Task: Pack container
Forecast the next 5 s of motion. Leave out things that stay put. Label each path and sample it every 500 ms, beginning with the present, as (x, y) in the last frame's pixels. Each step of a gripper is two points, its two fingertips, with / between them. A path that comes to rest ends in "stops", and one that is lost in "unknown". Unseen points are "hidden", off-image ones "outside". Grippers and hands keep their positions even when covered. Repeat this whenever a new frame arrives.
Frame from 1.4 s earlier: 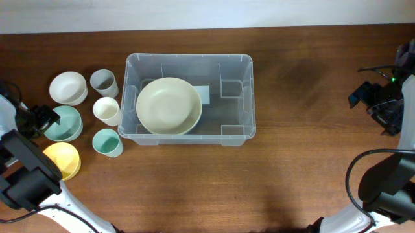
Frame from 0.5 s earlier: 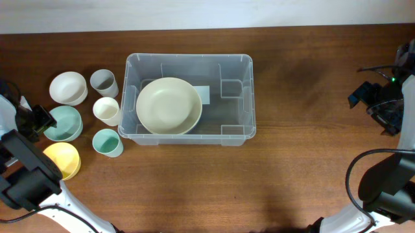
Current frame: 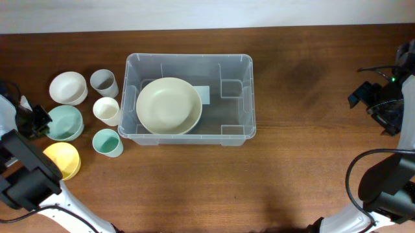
mint green bowl: (65, 123) (52, 110) (39, 97) (49, 74) (153, 43) (221, 62) (221, 79) (221, 91) (221, 96) stops
robot's left gripper: (46, 132)/(47, 130) (45, 133)/(45, 133) (16, 135)/(16, 135) (24, 79)/(24, 79) (153, 38)/(153, 38) (205, 57)/(205, 57) (204, 68)/(204, 68) (199, 67)/(208, 70) (107, 34)/(132, 32) (40, 88)/(60, 73) (50, 104)/(66, 90)

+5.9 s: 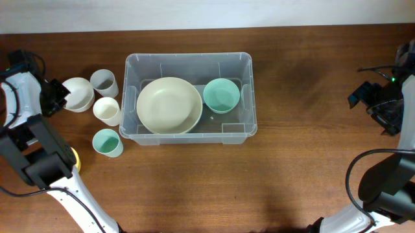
white bowl: (77, 95) (36, 56) (64, 34) (134, 55) (204, 75) (219, 83) (221, 86) (222, 90) stops
robot's left gripper: (62, 105)/(62, 105) outside (127, 23)/(127, 23) (207, 64)/(207, 64) (202, 74)/(202, 74) (202, 77)/(203, 77) (206, 78)/(207, 79) (204, 79)/(211, 80) (208, 78)/(208, 78) (198, 77)/(209, 79) (200, 84)/(207, 86)

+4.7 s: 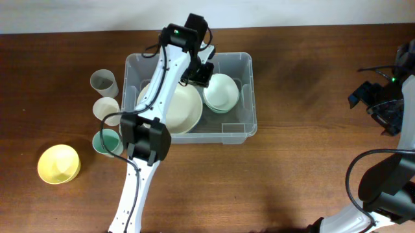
yellow bowl: (59, 164) (59, 164) (59, 164) (59, 164) (59, 164) (59, 164) (59, 164) (59, 164) (59, 164) (61, 161) (56, 151)
robot's left gripper: (198, 81)/(208, 84) (203, 85)/(203, 85) (205, 84)/(205, 84) (196, 81)/(214, 85) (135, 45)/(166, 45) (40, 58)/(73, 41) (13, 147)/(40, 113) (47, 186)/(59, 153) (59, 196)/(67, 165) (63, 189)/(67, 173) (60, 171)/(60, 171)

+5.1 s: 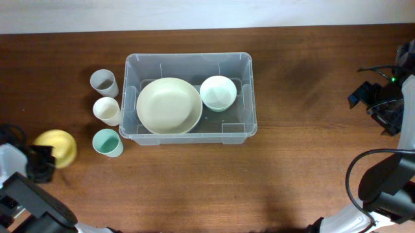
yellow bowl: (55, 149) (24, 61) (105, 73) (187, 85) (219, 91) stops
robot's left gripper: (53, 168)/(53, 168) (21, 75)/(21, 75) (180, 51)/(180, 51) (204, 80)/(204, 80) (198, 82)/(210, 83) (194, 61)/(199, 62) (203, 76)/(203, 76) (203, 83)/(203, 83) (203, 80)/(203, 80) (136, 46)/(156, 46) (80, 73)/(102, 65)

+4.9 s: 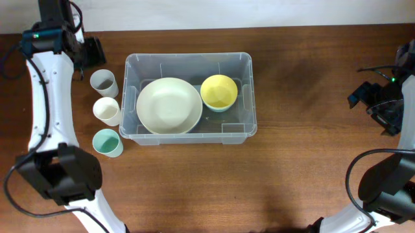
gray cup: (104, 83) (104, 83) (104, 83) (108, 85) (81, 47) (161, 57) (210, 84) (214, 104) (213, 113) (214, 111) (216, 113)
robot's left gripper: (78, 65)/(101, 58) (82, 92)/(102, 83) (87, 90)/(99, 84) (96, 86)/(96, 86) (68, 60)/(68, 60) (147, 50)/(147, 50) (206, 78)/(206, 78) (204, 93)/(204, 93) (203, 103)/(203, 103) (205, 99)/(205, 99) (201, 100)/(207, 103)

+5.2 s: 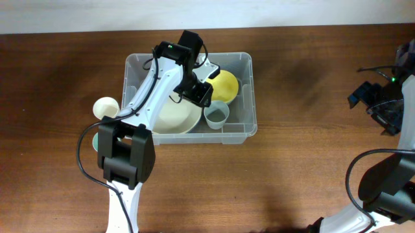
cream cup: (107, 111) (107, 111) (107, 111) (107, 111) (106, 113) (106, 115) (127, 81) (149, 47) (210, 82) (212, 94) (213, 99)
robot's left gripper: (198, 98)/(210, 104) (180, 61)/(199, 68) (81, 51)/(115, 44) (63, 111)/(94, 93) (78, 127)/(105, 111) (93, 123)/(100, 120) (51, 75)/(51, 75) (145, 54)/(146, 54) (203, 83)/(204, 83) (203, 93)/(204, 93) (205, 98)/(207, 99)

